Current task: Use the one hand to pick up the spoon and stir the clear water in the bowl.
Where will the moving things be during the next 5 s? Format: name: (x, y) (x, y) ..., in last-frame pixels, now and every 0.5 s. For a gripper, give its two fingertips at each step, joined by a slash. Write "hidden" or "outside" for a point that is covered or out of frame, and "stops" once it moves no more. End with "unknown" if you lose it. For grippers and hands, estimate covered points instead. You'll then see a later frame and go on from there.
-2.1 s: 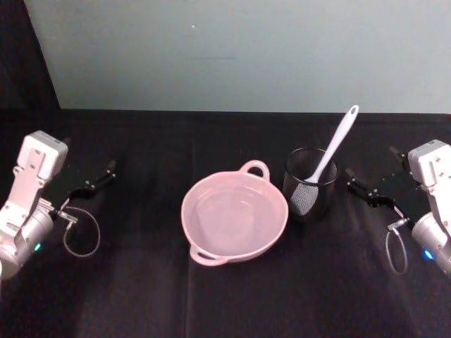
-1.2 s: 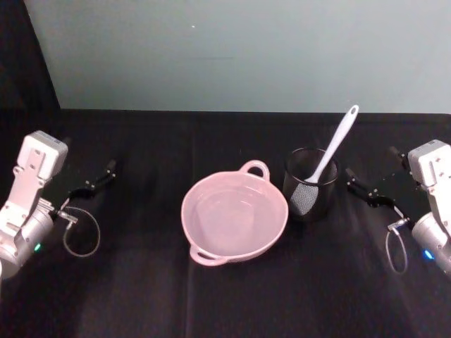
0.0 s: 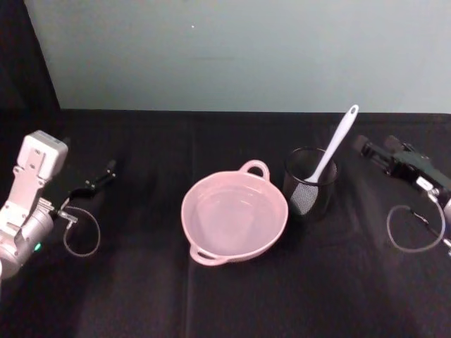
white silicone spatula: (323, 163) (323, 163) (323, 163) (324, 161) (325, 157) (327, 154) (341, 112) (299, 96) (261, 142) (243, 185) (228, 177)
robot's right gripper: (355, 140)/(384, 140) (332, 129)/(354, 133) (322, 127)/(345, 131) (324, 127)/(342, 130) (332, 129)/(338, 130) (335, 126)/(339, 126) (350, 75)/(354, 73) (304, 54)/(308, 51) (252, 122)/(256, 117) (243, 166)/(246, 161) (215, 159)/(218, 154)

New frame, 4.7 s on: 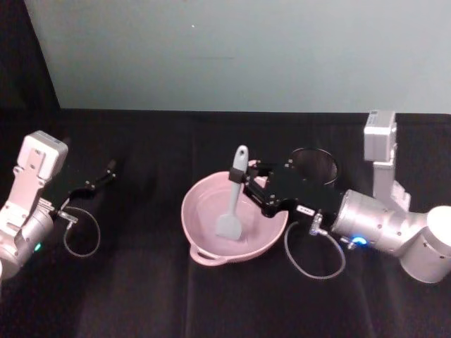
white silicone spatula: (233, 194) (224, 165) (230, 182) (226, 183) (230, 165) (244, 172) (227, 181) (241, 158) (241, 178) (225, 178) (240, 167)
robot's right gripper: (230, 173)/(233, 168) (221, 143)/(225, 139) (246, 148)/(250, 144) (208, 174)/(212, 169) (226, 133)/(230, 129) (250, 152)/(253, 148) (210, 162)/(214, 157) (239, 130)/(244, 125) (246, 164)/(250, 160) (211, 159)/(214, 155) (241, 133)/(245, 129)

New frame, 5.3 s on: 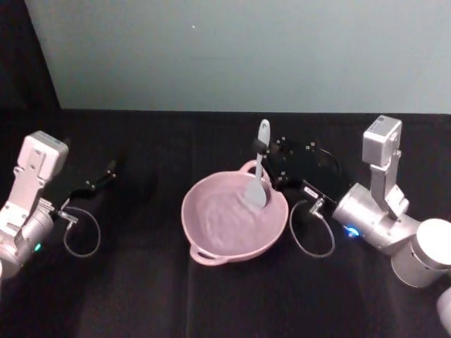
white silicone spatula: (259, 166) (232, 183) (229, 168) (251, 171) (226, 183) (227, 163) (250, 163) (258, 170) (256, 167) (255, 163) (237, 165)
robot's right gripper: (255, 145)/(259, 141) (219, 172)/(223, 168) (220, 139)/(224, 135) (253, 144)/(257, 140) (215, 168)/(218, 163) (215, 134)/(220, 130) (254, 131)/(258, 127) (228, 165)/(231, 160) (221, 140)/(225, 136) (248, 142)/(252, 138) (221, 166)/(224, 161)

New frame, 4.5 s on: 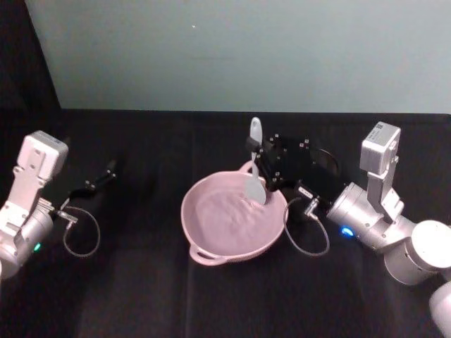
white silicone spatula: (255, 163) (237, 165) (228, 166) (246, 169) (226, 182) (232, 161) (243, 175) (221, 185) (233, 157) (250, 165) (222, 182)
robot's right gripper: (248, 142)/(252, 138) (221, 166)/(224, 161) (225, 136)/(229, 132) (245, 149)/(249, 144) (215, 159)/(219, 155) (228, 128)/(233, 124) (238, 156)/(242, 152) (209, 161)/(213, 156) (227, 129)/(232, 125) (250, 142)/(254, 138) (213, 159)/(217, 155)

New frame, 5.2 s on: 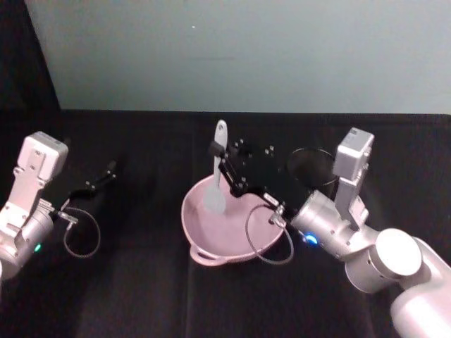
white silicone spatula: (217, 170) (249, 154) (246, 189) (225, 170) (233, 181) (226, 188) (232, 163) (246, 168) (234, 176) (259, 149) (298, 117)
robot's right gripper: (213, 144)/(217, 139) (244, 131)/(248, 127) (239, 167)/(243, 162) (221, 145)/(225, 141) (253, 138)/(257, 134) (215, 169)/(218, 164) (219, 137)/(223, 132) (241, 143)/(245, 139) (221, 156)/(226, 152) (248, 123)/(252, 120) (318, 71)/(321, 70)

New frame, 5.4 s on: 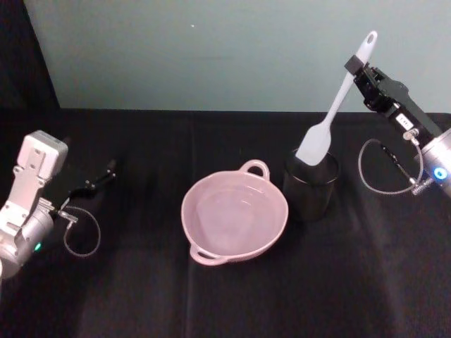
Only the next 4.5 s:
white silicone spatula: (336, 102) (330, 120) (321, 141) (317, 154) stops
robot's right gripper: (350, 64)/(353, 64) (341, 82)/(344, 82) (328, 110)/(331, 110) (324, 119)/(327, 119) (324, 118)/(327, 118) (318, 117)/(331, 117) (315, 117)/(335, 117) (319, 137)/(347, 126) (354, 148)/(392, 128) (381, 161)/(422, 143)

